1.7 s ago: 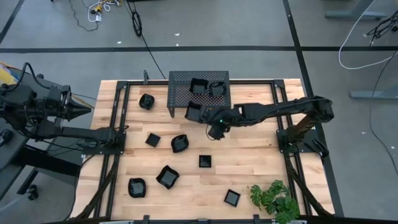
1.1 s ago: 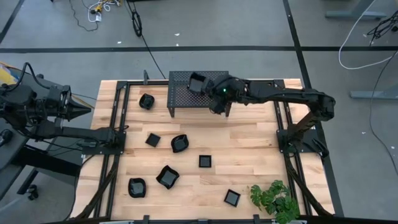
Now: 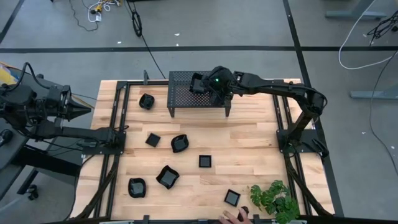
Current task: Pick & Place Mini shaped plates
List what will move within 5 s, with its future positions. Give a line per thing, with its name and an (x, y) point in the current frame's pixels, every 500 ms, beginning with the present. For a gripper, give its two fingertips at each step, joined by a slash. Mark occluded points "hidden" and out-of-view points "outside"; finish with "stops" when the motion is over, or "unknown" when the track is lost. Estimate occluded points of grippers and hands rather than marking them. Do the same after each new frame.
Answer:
robot's right gripper: (207, 89)/(207, 89) (207, 89)/(207, 89) (208, 90)/(205, 89) (206, 89)/(203, 88) (199, 104)/(197, 101) (197, 126)/(196, 121) (205, 142)/(204, 138) (207, 153)/(207, 149) (205, 157)/(204, 153) stops

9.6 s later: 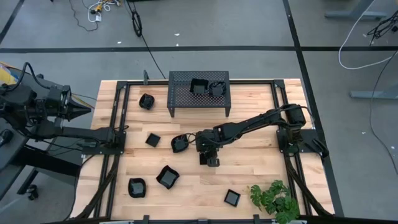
black square mini plate: (206, 159) (206, 159) (206, 159) (206, 157) (205, 154) (201, 147) (199, 121) (198, 107) (195, 104) (193, 105) (190, 102)
robot's left gripper: (92, 110)/(92, 112) (92, 110)/(92, 111) (92, 110)/(92, 111) (92, 110)/(92, 111) (92, 110)/(92, 112) (92, 110)/(92, 111) (92, 110)/(92, 111) (92, 110)/(92, 111) (92, 110)/(92, 112) (92, 104)/(92, 105) (92, 101)/(92, 102)
robot's right gripper: (204, 156)/(204, 151) (204, 157)/(203, 151) (204, 155)/(204, 153) (205, 154)/(205, 154) (204, 152)/(204, 151) (202, 145)/(202, 145) (201, 117)/(201, 117) (203, 102)/(203, 102) (198, 99)/(198, 99) (196, 101)/(196, 101) (193, 100)/(193, 100)

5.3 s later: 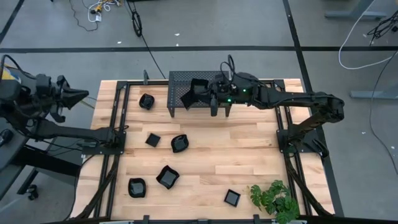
black square mini plate: (189, 100) (197, 84) (200, 77) (197, 77) (193, 79) (190, 83) (190, 85) (189, 86) stops
robot's left gripper: (90, 93)/(90, 94) (107, 85)/(107, 86) (147, 90)/(149, 94) (167, 81)/(173, 91) (180, 82)/(184, 90) (182, 83)/(187, 90) (183, 84)/(186, 88) (184, 86)/(186, 89) (184, 86)/(186, 88) (184, 86)/(186, 88) (183, 84)/(184, 85)
robot's right gripper: (193, 95)/(193, 94) (203, 81)/(203, 80) (206, 73)/(206, 73) (203, 73)/(203, 73) (197, 78)/(197, 78) (195, 81)/(196, 80) (194, 84)/(194, 83) (194, 84)/(194, 84) (194, 85)/(194, 85) (194, 85)/(194, 85) (192, 89)/(196, 82)

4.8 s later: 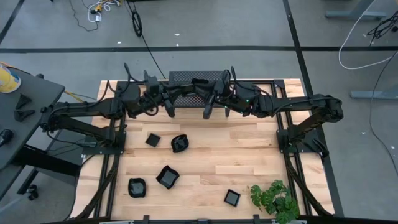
black square mini plate: (187, 89) (185, 83) (179, 78) (176, 78) (177, 82) (178, 87) (178, 88) (179, 87) stops
robot's left gripper: (184, 85)/(185, 87) (180, 78)/(181, 79) (173, 71)/(174, 71) (175, 75)/(176, 75) (174, 81)/(175, 80) (175, 85)/(177, 85) (176, 85)/(177, 85) (177, 84)/(178, 84) (175, 85)/(179, 84) (175, 86)/(180, 85) (171, 80)/(176, 80)
robot's right gripper: (192, 88)/(195, 84) (197, 86)/(202, 76) (204, 80)/(210, 72) (204, 84)/(210, 75) (204, 85)/(210, 77) stops

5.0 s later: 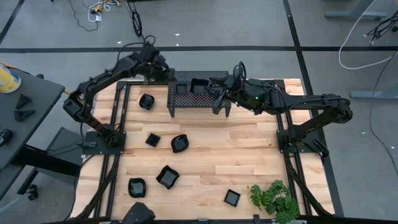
robot's left gripper: (171, 80)/(176, 80) (160, 77)/(166, 80) (148, 88)/(154, 89) (145, 102)/(152, 102) (141, 108)/(148, 106) (142, 110)/(149, 107) (140, 108)/(146, 103) stops
robot's right gripper: (204, 86)/(209, 79) (204, 87)/(209, 79) (204, 88)/(209, 81) (205, 89)/(210, 82) (203, 93)/(208, 85) stops

